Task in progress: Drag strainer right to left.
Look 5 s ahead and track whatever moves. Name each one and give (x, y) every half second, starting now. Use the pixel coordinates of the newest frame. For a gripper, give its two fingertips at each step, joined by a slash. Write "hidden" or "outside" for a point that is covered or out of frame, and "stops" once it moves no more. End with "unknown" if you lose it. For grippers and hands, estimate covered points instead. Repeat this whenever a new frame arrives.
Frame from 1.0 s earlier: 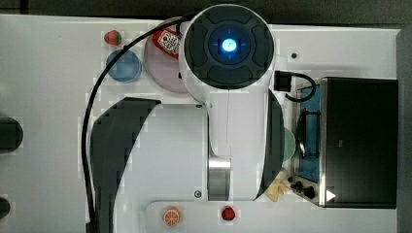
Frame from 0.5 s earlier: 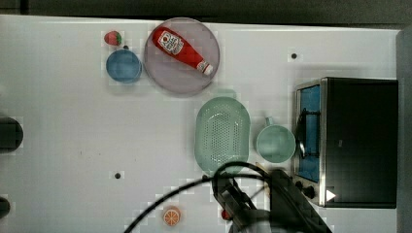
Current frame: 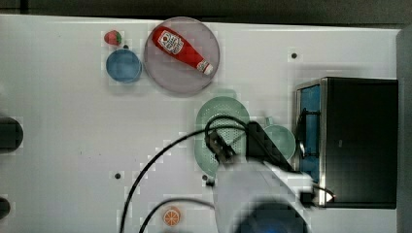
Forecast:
green oval strainer: (222, 136) (222, 136) (222, 136) (222, 136) (222, 136) (212, 133) (189, 140) (163, 145) (148, 145) (127, 140) (103, 139)
gripper: (245, 180)/(219, 145) (230, 169)/(219, 140) (225, 150)/(219, 122) (212, 156)/(208, 131) (206, 155)/(204, 129) (192, 150)/(190, 124) (168, 156)/(167, 130) (141, 163)/(138, 137) (130, 155)/(128, 130) (109, 154)/(110, 128) (91, 153)/(93, 127)

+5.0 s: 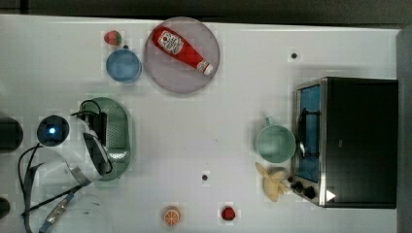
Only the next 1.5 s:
green oval strainer: (103, 139) (97, 140) (91, 144) hidden
gripper: (92, 152)/(94, 127) (81, 155)/(82, 130) (74, 171)/(75, 144) (80, 171)/(72, 135)

